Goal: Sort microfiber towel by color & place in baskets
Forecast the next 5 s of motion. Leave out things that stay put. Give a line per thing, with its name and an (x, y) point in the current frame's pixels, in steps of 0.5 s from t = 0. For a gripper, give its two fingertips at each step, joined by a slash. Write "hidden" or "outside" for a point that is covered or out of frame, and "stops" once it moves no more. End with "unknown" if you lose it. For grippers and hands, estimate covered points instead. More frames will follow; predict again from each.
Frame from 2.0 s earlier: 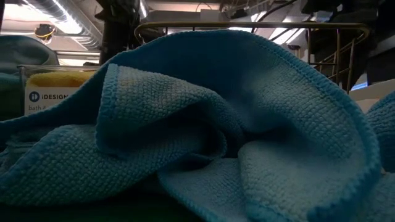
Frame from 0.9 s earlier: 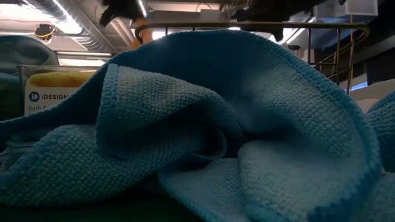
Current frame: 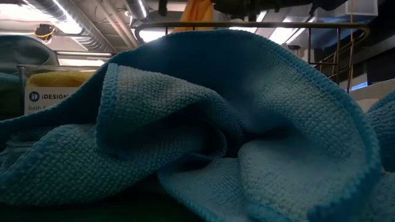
orange microfiber towel: (191, 34) (199, 34) (200, 34) (201, 34) (203, 33) (229, 25) (273, 27) (316, 39) (345, 48) (352, 54) (358, 59)
left gripper: (194, 0)/(201, 0) (205, 0)/(211, 0) (203, 0)/(212, 0) (202, 0)/(212, 0) (200, 0)/(213, 0) outside outside outside outside outside outside
right gripper: (211, 1)/(217, 11) (209, 1)/(216, 10) (210, 1)/(217, 8) (212, 1)/(217, 6) (214, 1)/(218, 4) outside outside outside outside outside (358, 25)/(370, 34)

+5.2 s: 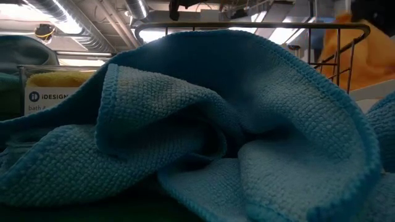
orange microfiber towel: (361, 62) hidden hidden hidden hidden hidden (352, 105) stops
right gripper: (358, 25)/(370, 34) (353, 52)/(369, 58) (348, 79)/(368, 83) (344, 87)/(367, 90) (337, 82)/(362, 85) (312, 77)/(335, 80) (286, 72)/(308, 75) (271, 81)/(290, 84) (264, 93)/(282, 95) (267, 98)/(278, 99) (272, 86)/(280, 88)

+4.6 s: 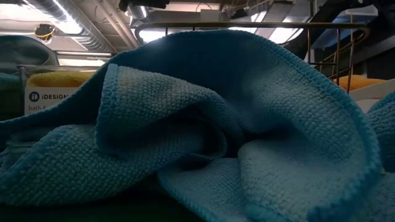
green microfiber towel: hidden hidden hidden hidden (272, 15) (254, 22) hidden hidden hidden hidden hidden
left gripper: outside outside outside (124, 50)/(133, 47) (133, 77)/(151, 74) (136, 83)/(154, 80) (133, 84)/(152, 81) (130, 85)/(150, 82) (127, 86)/(148, 83) (128, 88)/(150, 85) (130, 89)/(151, 86)
right gripper: (268, 99)/(278, 100) (273, 83)/(281, 84) (277, 68)/(284, 69) (280, 46)/(286, 47) (275, 0)/(281, 0) (254, 0)/(260, 0) (252, 22)/(261, 22) (249, 43)/(262, 43) (247, 65)/(262, 65) (247, 66)/(264, 66) (247, 68)/(265, 68)

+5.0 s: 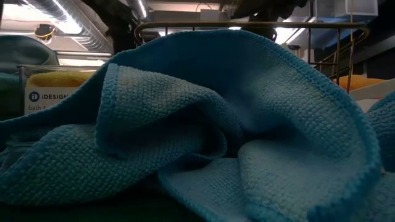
pink microfiber towel: hidden hidden hidden hidden hidden hidden hidden hidden hidden (146, 48) (161, 29)
clear plastic bin with yellow towels: (86, 109) (86, 109) (86, 109) (86, 109) (86, 109) (86, 109) (79, 109) stops
left gripper: (130, 89)/(151, 86) (133, 89)/(151, 86) (133, 89)/(151, 86) (133, 89)/(151, 86) (133, 89)/(151, 86) (137, 89)/(151, 87) (145, 91)/(153, 90) (142, 88)/(148, 87) (140, 62)/(146, 61) (140, 30)/(146, 29) (157, 6)/(163, 5)
right gripper: (247, 68)/(265, 68) (250, 71)/(268, 71) (250, 71)/(268, 71) (250, 71)/(268, 71) (250, 71)/(268, 71) (250, 71)/(268, 71) (250, 71)/(268, 71) (250, 71)/(268, 71) (238, 46)/(257, 50) (224, 15)/(243, 24) (221, 7)/(238, 15)

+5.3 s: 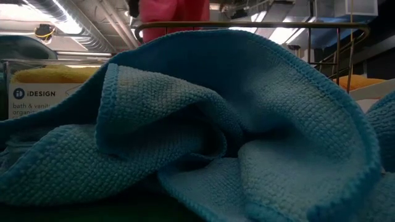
pink microfiber towel: (174, 20) (197, 16) (191, 16) hidden hidden hidden (383, 46) (385, 73) (383, 96) (383, 99) (383, 101)
left gripper: (173, 0)/(179, 0) (194, 0)/(201, 0) (188, 0)/(198, 0) (183, 2)/(192, 1) (180, 6)/(183, 4) (177, 10)/(173, 6) (177, 8)/(172, 3) outside outside outside outside
right gripper: outside (219, 0)/(238, 3) (215, 0)/(227, 1) outside outside outside (394, 3)/(394, 6) (394, 40)/(394, 43) (389, 77)/(394, 77) stops

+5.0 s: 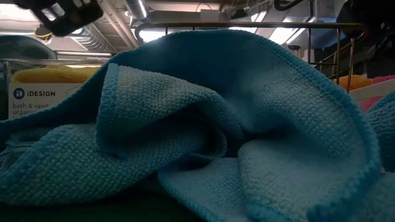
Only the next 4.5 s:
blue microfiber towel: (204, 129) (204, 129) (204, 129) (210, 131) (198, 123) (146, 90) (93, 57) (97, 14) hidden (25, 28)
clear plastic bin with yellow towels: (77, 109) (79, 109) (85, 109) (91, 110) stops
left gripper: outside (7, 94)/(43, 84) (43, 126)/(81, 113) (72, 133)/(96, 121) (62, 170)/(83, 163) outside outside outside outside outside

